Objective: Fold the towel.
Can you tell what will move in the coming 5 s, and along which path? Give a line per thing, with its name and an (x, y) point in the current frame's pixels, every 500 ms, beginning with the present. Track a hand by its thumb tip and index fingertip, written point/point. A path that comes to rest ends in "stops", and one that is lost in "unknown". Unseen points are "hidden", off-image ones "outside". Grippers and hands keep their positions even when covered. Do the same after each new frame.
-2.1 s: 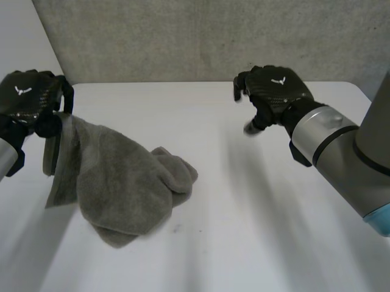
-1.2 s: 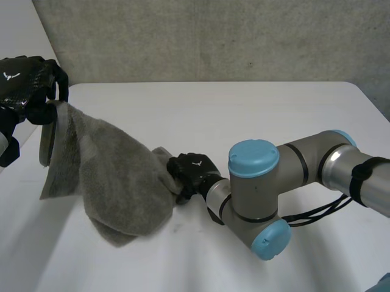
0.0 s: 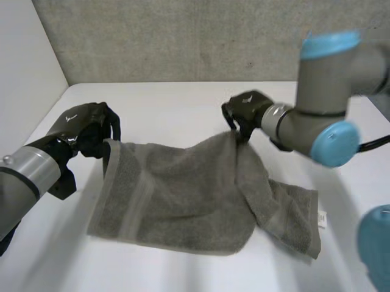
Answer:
gray towel: (200, 196) (188, 192) (186, 192) (186, 188) (186, 183) (188, 178) (222, 164) (229, 197) stops
left robot hand: (107, 149)/(116, 142) (79, 137)/(86, 130) (76, 140)/(82, 132) (78, 143)/(85, 135) (79, 145)/(87, 137) (79, 145)/(87, 136) (66, 133)/(75, 124) (88, 147)/(95, 122) (103, 180)/(112, 136) (106, 218)/(123, 184) (106, 213)/(122, 186)
right robot hand: (243, 139)/(234, 129) (269, 159)/(245, 124) (265, 253)/(242, 227) (275, 242)/(254, 211) (291, 200)/(270, 159) (300, 152)/(292, 139) (363, 122)/(351, 111) (337, 135)/(322, 124) (311, 147)/(298, 136) (310, 153)/(297, 142) (310, 155)/(297, 144)

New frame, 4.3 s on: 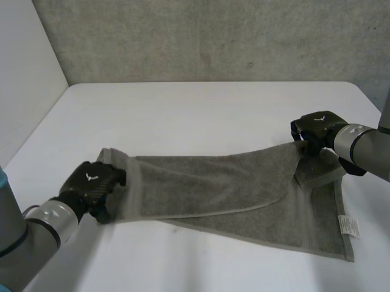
gray towel: (229, 197) (229, 197) (229, 197) (230, 197) (226, 206) (228, 125) (266, 118) (267, 111) (261, 119) (255, 127) (229, 141)
left robot hand: (105, 220)/(123, 184) (106, 215)/(122, 185) (107, 210)/(122, 187) (107, 205)/(121, 189) (107, 189)/(122, 176) (97, 52)/(106, 38) (115, 96)/(126, 74) (167, 156)/(183, 101) (149, 140)/(161, 100) (130, 125)/(138, 98) (104, 106)/(112, 88)
right robot hand: (310, 152)/(297, 141) (310, 155)/(297, 143) (309, 157)/(297, 146) (309, 159)/(297, 148) (322, 189)/(302, 178) (314, 62)/(301, 48) (304, 87)/(292, 75) (305, 57)/(290, 40) (310, 63)/(294, 46) (316, 68)/(298, 52) (318, 104)/(298, 88)

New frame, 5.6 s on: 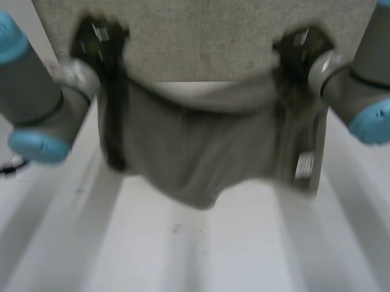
gray towel: (211, 134) (222, 106) (222, 137) (221, 155) (221, 155) (221, 155) (222, 154) (225, 151) (227, 149) (226, 155) (223, 166)
left robot hand: (115, 76)/(123, 61) (118, 109)/(128, 97) (124, 141)/(134, 127) (128, 161)/(138, 145) (128, 164)/(138, 149) (128, 166)/(138, 151) (126, 169)/(137, 154) (122, 175)/(132, 160) (118, 181)/(127, 166) (115, 178)/(124, 163) (112, 169)/(123, 155)
right robot hand: (296, 84)/(282, 69) (291, 112)/(274, 99) (303, 146)/(289, 124) (316, 193)/(303, 162) (308, 217)/(294, 185) (303, 211)/(289, 184) (311, 199)/(299, 180) (330, 186)/(321, 170) (349, 174)/(342, 160) (352, 167)/(344, 155) (343, 163)/(333, 153)

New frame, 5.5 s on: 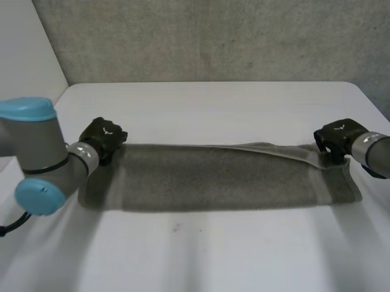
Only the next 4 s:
gray towel: (219, 177) (216, 175) (216, 175) (227, 177) (262, 186) (224, 186) (228, 188) (222, 190) (202, 192)
left robot hand: (110, 159)/(121, 147) (110, 144)/(130, 102) (107, 169)/(127, 119) (109, 169)/(127, 117) (112, 148)/(125, 89) (120, 138)/(127, 72) (132, 151)/(141, 87) (135, 155)/(146, 91) (135, 154)/(145, 90)
right robot hand: (335, 160)/(322, 151) (343, 127)/(332, 85) (342, 182)/(321, 142) (339, 196)/(326, 179) outside (200, 195)/(184, 174) (277, 196)/(254, 159) (251, 220)/(235, 201) (168, 237)/(150, 223)

